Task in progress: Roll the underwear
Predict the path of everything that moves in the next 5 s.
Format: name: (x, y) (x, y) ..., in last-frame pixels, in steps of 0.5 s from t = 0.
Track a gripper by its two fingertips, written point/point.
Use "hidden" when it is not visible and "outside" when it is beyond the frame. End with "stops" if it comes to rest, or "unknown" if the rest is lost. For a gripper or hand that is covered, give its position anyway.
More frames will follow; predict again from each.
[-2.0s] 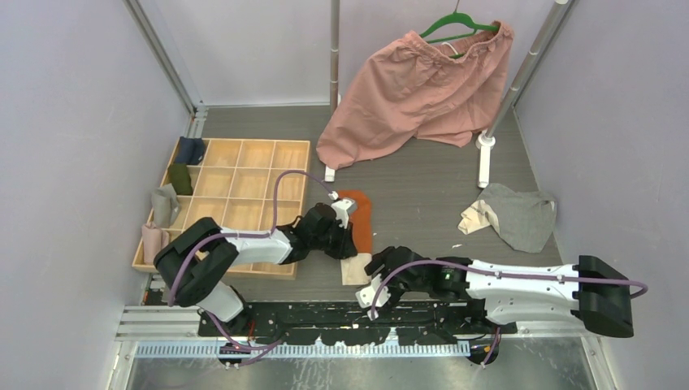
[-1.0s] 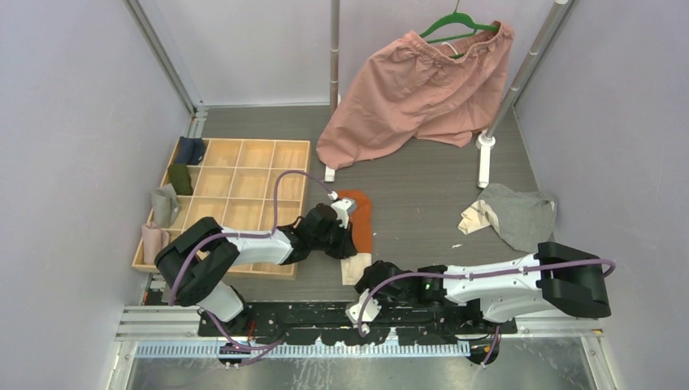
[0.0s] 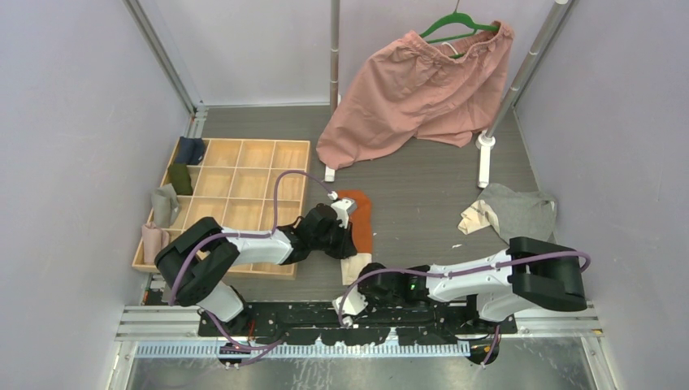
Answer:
robot's left gripper: (355, 251)/(356, 251) (355, 251)/(356, 251) (356, 251)/(357, 251) (357, 251)/(357, 251) (358, 251)/(358, 251) (358, 251)/(358, 251) (344, 243)/(344, 244) (344, 259)/(345, 260) (358, 259)/(358, 259) (355, 253)/(355, 253) (350, 250)/(350, 250)
robot's right gripper: (363, 276)/(362, 274) (361, 275)/(361, 275) (359, 268)/(359, 268) (359, 263)/(359, 263) (364, 257)/(364, 257) (365, 258)/(365, 258) (364, 256)/(364, 256) stops

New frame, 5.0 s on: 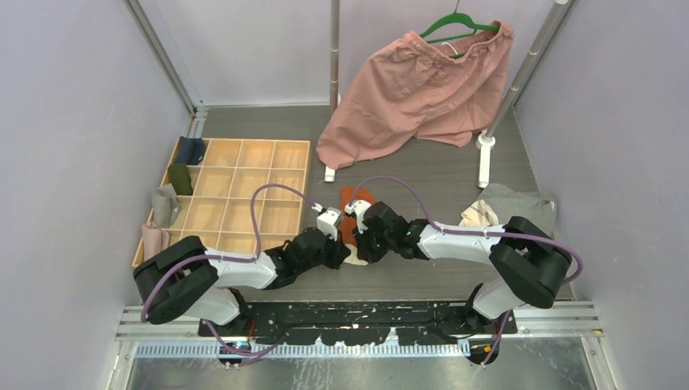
robot's right gripper: (359, 256)/(359, 256) (358, 257)/(359, 256) (358, 258)/(362, 255) (373, 245)/(378, 241) (355, 241)/(358, 240) (360, 254)/(361, 253) (368, 251)/(370, 250) (365, 239)/(376, 230) (356, 266)/(358, 245) (357, 267)/(355, 248) (355, 260)/(353, 249)

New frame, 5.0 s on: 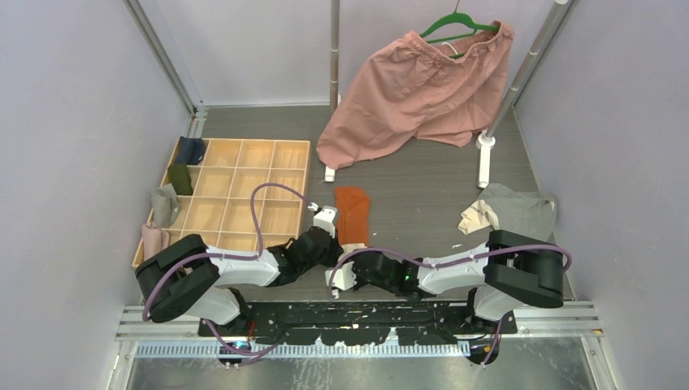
orange underwear with cream waistband: (352, 224) (348, 225) (347, 229) (345, 239) (342, 249) stops
robot's left gripper: (342, 249)/(342, 249) (342, 249)/(343, 249) (334, 238)/(334, 238) (326, 239)/(326, 239) (335, 254)/(335, 254) (334, 256)/(334, 256) (334, 259)/(334, 259) (336, 257)/(336, 257) (334, 256)/(335, 256) (337, 249)/(337, 249) (340, 260)/(340, 260)
robot's right gripper: (355, 259)/(354, 250) (358, 254)/(358, 254) (355, 262)/(355, 261) (348, 281)/(348, 281) (347, 286)/(347, 285) (344, 282)/(344, 282) (344, 276)/(344, 276) (345, 269)/(345, 269) stops

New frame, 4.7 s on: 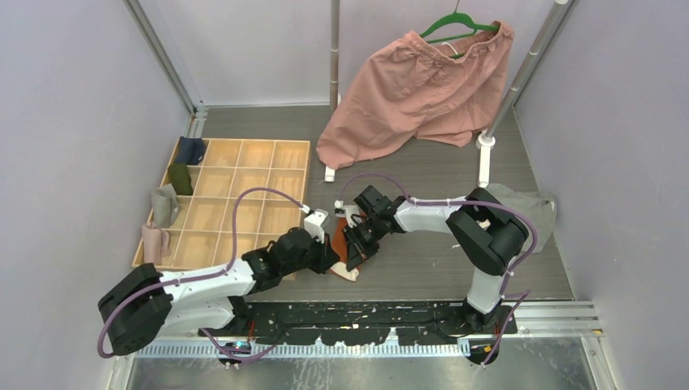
robot's right gripper: (349, 268)/(349, 268) (348, 268)/(350, 267) (349, 264)/(354, 262) (354, 259)/(358, 256) (355, 259)/(355, 259) (356, 260)/(356, 260) (355, 259)/(358, 257) (354, 245)/(362, 235) (346, 277)/(348, 258) (347, 279)/(345, 262) (343, 273)/(342, 269)

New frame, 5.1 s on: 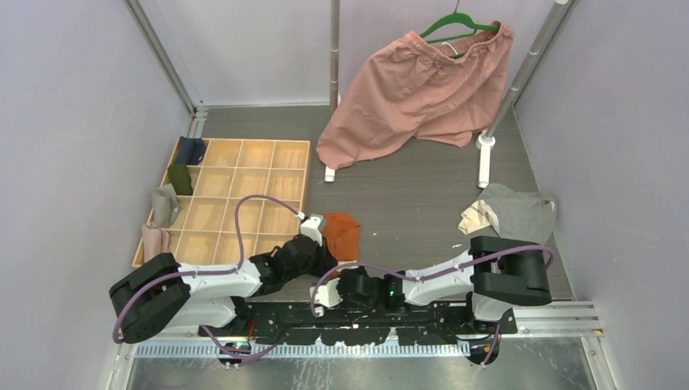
robot's left gripper: (336, 261)/(336, 261) (322, 250)/(322, 250) (314, 249)/(314, 249) (322, 253)/(322, 253) (327, 255)/(327, 255) (331, 256)/(331, 256) (335, 258)/(335, 258) (342, 252)/(343, 252) (347, 255)/(347, 255) stops
robot's right gripper: (342, 272)/(342, 271) (340, 271)/(341, 269) (332, 273)/(333, 271) (331, 267)/(332, 266) (335, 264)/(336, 264) (338, 263)/(343, 261) (348, 262)/(352, 260) (349, 261)/(352, 260) (349, 262)/(354, 259) (353, 260)/(360, 256) (356, 260)/(363, 256)

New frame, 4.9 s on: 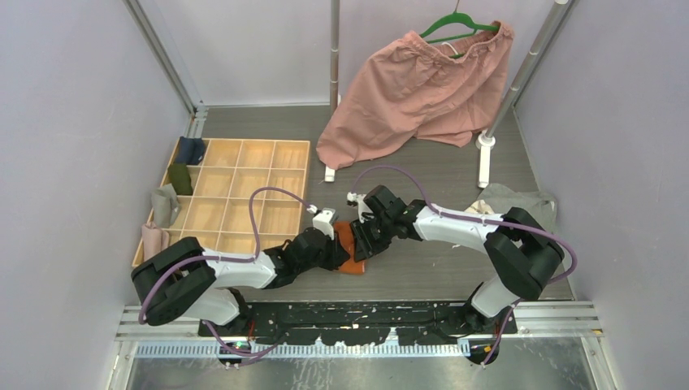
robot's left gripper: (348, 255)/(349, 255) (348, 256)/(349, 256) (348, 256)/(348, 256) (348, 256)/(348, 257) (348, 256)/(348, 256) (335, 244)/(335, 244) (311, 247)/(311, 247) (316, 252)/(316, 252) (324, 257)/(324, 257) (336, 257)/(336, 257) (335, 255)/(336, 255)
robot's right gripper: (356, 259)/(362, 256) (362, 249)/(370, 243) (350, 279)/(353, 261) (355, 280)/(354, 264) (354, 269)/(354, 267) (349, 273)/(349, 271) (339, 274)/(339, 272) (335, 273)/(335, 272) (338, 271)/(339, 270) stops

